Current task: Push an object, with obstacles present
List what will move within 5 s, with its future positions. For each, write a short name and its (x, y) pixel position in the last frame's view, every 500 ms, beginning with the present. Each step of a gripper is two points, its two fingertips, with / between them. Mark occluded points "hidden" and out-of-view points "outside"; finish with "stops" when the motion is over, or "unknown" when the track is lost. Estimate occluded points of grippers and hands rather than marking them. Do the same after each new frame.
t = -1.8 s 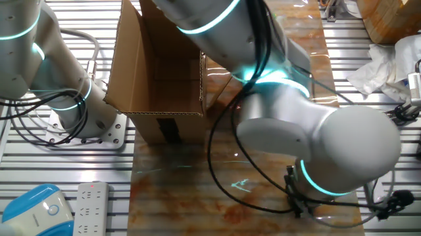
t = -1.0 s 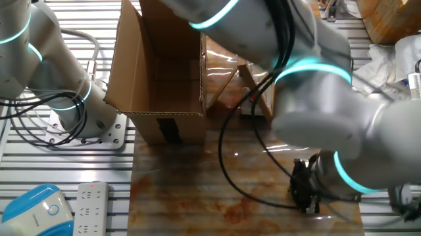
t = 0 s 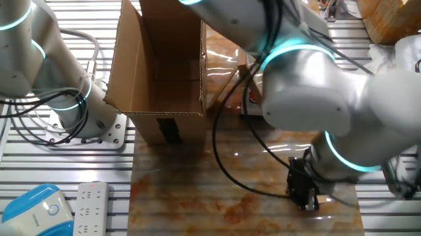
gripper: (290, 194)/(290, 194) (290, 194)/(290, 194) (289, 194)/(289, 194) (289, 194)/(289, 194) (290, 194)/(290, 194) (297, 203)/(297, 203) (303, 210)/(303, 210) (307, 214)/(307, 214) stops

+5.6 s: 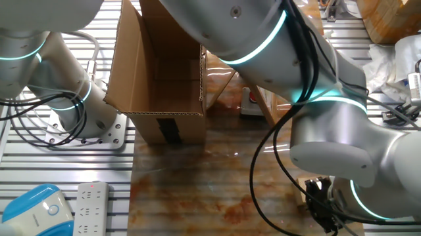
wooden block: (308, 191) (308, 187) (305, 179) (304, 170) (305, 166) (306, 160) (307, 154) stops
gripper: (310, 210)/(310, 210) (310, 205)/(310, 205) (312, 196)/(312, 196) (314, 188)/(314, 188) (318, 180)/(318, 180) (320, 171)/(320, 171) (324, 161)/(324, 161) (325, 158)/(325, 158) (327, 172)/(327, 172) (322, 182)/(322, 182) (307, 179)/(307, 179)

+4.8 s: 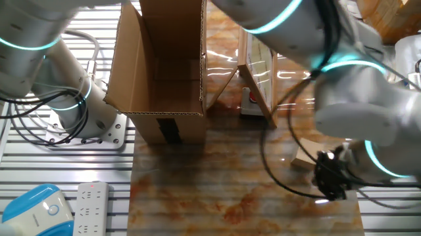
wooden block: (307, 154) (307, 154) (307, 154) (307, 153) (307, 153) (308, 149) (309, 145) (309, 139) (309, 131) (306, 127) (303, 124)
gripper: (313, 182)/(313, 182) (303, 177)/(303, 177) (302, 175)/(302, 175) (305, 172)/(305, 172) (309, 167)/(309, 167) (309, 164)/(309, 164) (313, 160)/(313, 160) (316, 153)/(316, 153) (321, 144)/(321, 144) (319, 138)/(319, 138) (316, 133)/(316, 133)

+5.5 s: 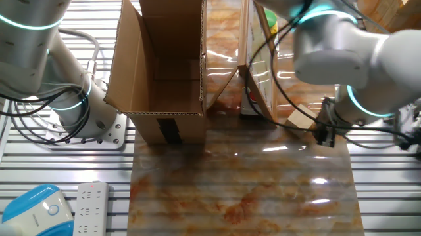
gripper: (316, 134)/(316, 134) (317, 141)/(317, 141) (303, 145)/(303, 145) (293, 137)/(293, 137) (286, 130)/(286, 130) (283, 129)/(283, 129) (283, 130)/(283, 130) (285, 132)/(285, 132) (286, 133)/(286, 133) stops

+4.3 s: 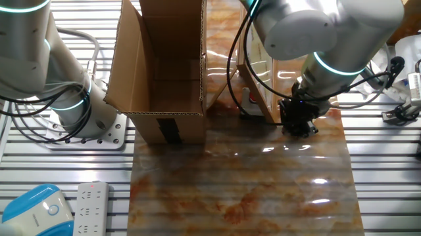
gripper: (286, 134)/(286, 134) (287, 135)/(287, 135) (288, 135)/(288, 135) (290, 133)/(290, 133) (290, 132)/(290, 132) (293, 130)/(293, 130) (295, 128)/(295, 128) (299, 125)/(299, 125) (303, 121)/(303, 121) (306, 117)/(306, 117) (302, 117)/(302, 117)

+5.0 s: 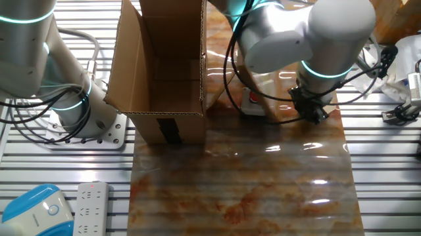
gripper: (304, 117)/(304, 117) (311, 114)/(311, 114) (314, 113)/(314, 113) (320, 120)/(320, 120) (326, 135)/(326, 135) (325, 139)/(325, 139) stops

